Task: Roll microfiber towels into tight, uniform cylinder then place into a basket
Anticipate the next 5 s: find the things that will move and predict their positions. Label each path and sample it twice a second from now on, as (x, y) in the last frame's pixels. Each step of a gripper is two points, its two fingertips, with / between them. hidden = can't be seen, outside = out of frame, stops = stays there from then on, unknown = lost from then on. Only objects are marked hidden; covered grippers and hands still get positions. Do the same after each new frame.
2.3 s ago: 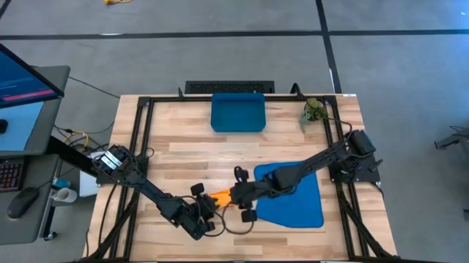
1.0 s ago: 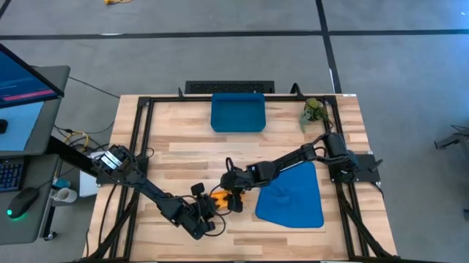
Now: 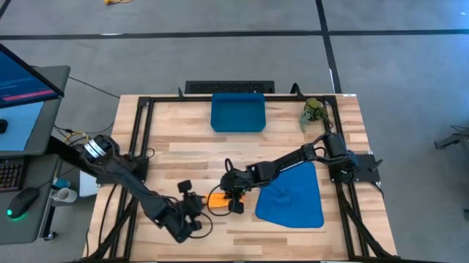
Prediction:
orange microfiber towel: (224, 199) (236, 194) (239, 172) (239, 153) (239, 135) (239, 118) stops
robot's left gripper: (207, 198)/(208, 203) (192, 176)/(194, 180) (189, 157)/(191, 160) (192, 153)/(194, 156) (192, 140)/(194, 142) (189, 128)/(191, 130) (188, 127)/(191, 129) (188, 127)/(191, 129) (189, 127)/(192, 129) (203, 129)/(205, 131) (225, 137)/(226, 140)
robot's right gripper: (227, 198)/(227, 197) (237, 191)/(237, 190) (240, 170)/(240, 169) (236, 125)/(237, 124) (235, 100)/(235, 99) (237, 118)/(237, 118) (239, 121)/(240, 119) (239, 118)/(240, 111) (253, 118)/(254, 113) (262, 121)/(263, 117) (268, 133)/(269, 128)

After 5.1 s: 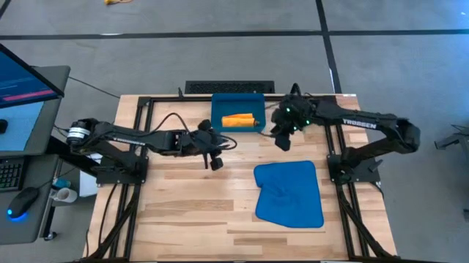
blue microfiber towel: (289, 194) (289, 194) (289, 194) (289, 194) (288, 194) (275, 191) (263, 187) (254, 185) stops
robot's left gripper: (228, 141)/(230, 144) (245, 153)/(246, 157) (243, 161)/(243, 164) (223, 162)/(224, 165) (213, 165)/(214, 168) (200, 170)/(201, 174) (196, 166)/(197, 170) (202, 163)/(204, 167) (209, 160)/(212, 169) (217, 159)/(221, 166) (219, 160)/(223, 167)
robot's right gripper: (269, 137)/(270, 132) (268, 148)/(271, 143) (270, 159)/(273, 154) (259, 173)/(261, 168) (254, 176)/(256, 173) (231, 173)/(233, 170) (211, 169)/(212, 166) (227, 163)/(228, 159) (241, 158)/(242, 154) (256, 156)/(256, 152) (257, 156)/(257, 152)

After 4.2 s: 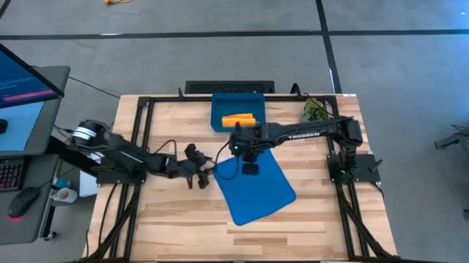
robot's left gripper: (213, 159)/(217, 167) (219, 159)/(222, 166) (219, 161)/(222, 168) (220, 165)/(220, 166) (222, 166)/(223, 170) (221, 162)/(223, 168) (219, 160)/(221, 165) (220, 164)/(222, 170) stops
robot's right gripper: (245, 157)/(245, 153) (258, 157)/(258, 153) (257, 153)/(258, 150) (263, 145)/(264, 142) (263, 147)/(263, 143) (263, 160)/(263, 156) (263, 162)/(263, 158) (263, 160)/(263, 156) (262, 152)/(264, 146) (258, 150)/(261, 142) (259, 151)/(260, 147)

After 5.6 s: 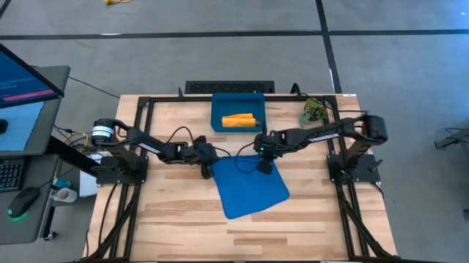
blue microfiber towel: (248, 183) (246, 175) (244, 164) (242, 157) (243, 136) (242, 141) (237, 163) (234, 182) (233, 190) stops
robot's left gripper: (219, 157)/(219, 157) (224, 144)/(224, 144) (225, 133)/(225, 133) (221, 129)/(221, 129) (219, 115)/(219, 115) (213, 127)/(213, 127) (209, 164)/(209, 164) (203, 191)/(203, 191) (206, 184)/(206, 185) (209, 177)/(209, 177) (211, 175)/(211, 175)
robot's right gripper: (261, 156)/(262, 156) (264, 144)/(264, 144) (270, 137)/(270, 137) (268, 135)/(268, 135) (272, 119)/(272, 119) (267, 142)/(267, 142) (262, 182)/(262, 182) (258, 210)/(258, 210) (258, 198)/(258, 198) (261, 187)/(261, 187) (261, 185)/(261, 184)

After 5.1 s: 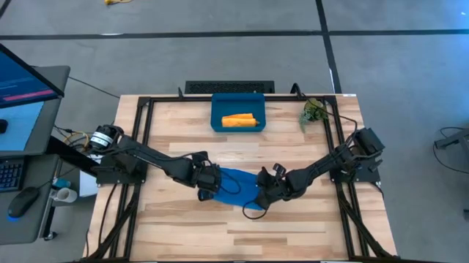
blue microfiber towel: (229, 188) (229, 188) (229, 188) (229, 188) (231, 185) (234, 183) (235, 178) (235, 171) (235, 171) (234, 174) (232, 178)
robot's left gripper: (211, 175)/(211, 175) (211, 169)/(211, 171) (212, 169)/(213, 173) (215, 178)/(215, 181) (216, 169)/(217, 172) (222, 158)/(222, 161) (225, 169)/(225, 173) (232, 158)/(231, 161) (238, 186)/(237, 190) (228, 198)/(227, 201) (218, 204)/(217, 208)
robot's right gripper: (260, 185)/(261, 184) (260, 185)/(262, 181) (263, 177)/(266, 171) (253, 186)/(254, 182) (258, 184)/(260, 181) (257, 185)/(259, 182) (271, 174)/(273, 171) (281, 163)/(284, 160) (280, 155)/(282, 152) (278, 156)/(280, 153) (269, 166)/(271, 163)

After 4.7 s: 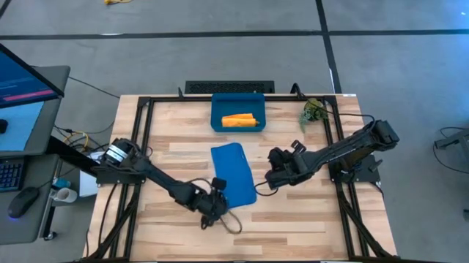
blue microfiber towel: (233, 176) (231, 179) (231, 180) (231, 180) (231, 180) (231, 180) (231, 180) (231, 182) (235, 189) (240, 197) (240, 194)
robot's left gripper: (224, 201)/(223, 205) (218, 208)/(216, 211) (219, 210)/(218, 215) (219, 208)/(217, 216) (217, 206)/(216, 213) (217, 205)/(216, 212) (217, 205)/(216, 212) (217, 210)/(217, 210) (223, 223)/(223, 223) (223, 214)/(223, 214) (226, 187)/(226, 187)
robot's right gripper: (277, 158)/(279, 155) (264, 173)/(266, 170) (254, 198)/(255, 194) (246, 212)/(245, 207) (245, 215)/(242, 203) (243, 214)/(240, 203) (243, 208)/(242, 204) (243, 206)/(243, 205) (248, 228)/(248, 227) (250, 218)/(250, 218) (253, 196)/(253, 195)

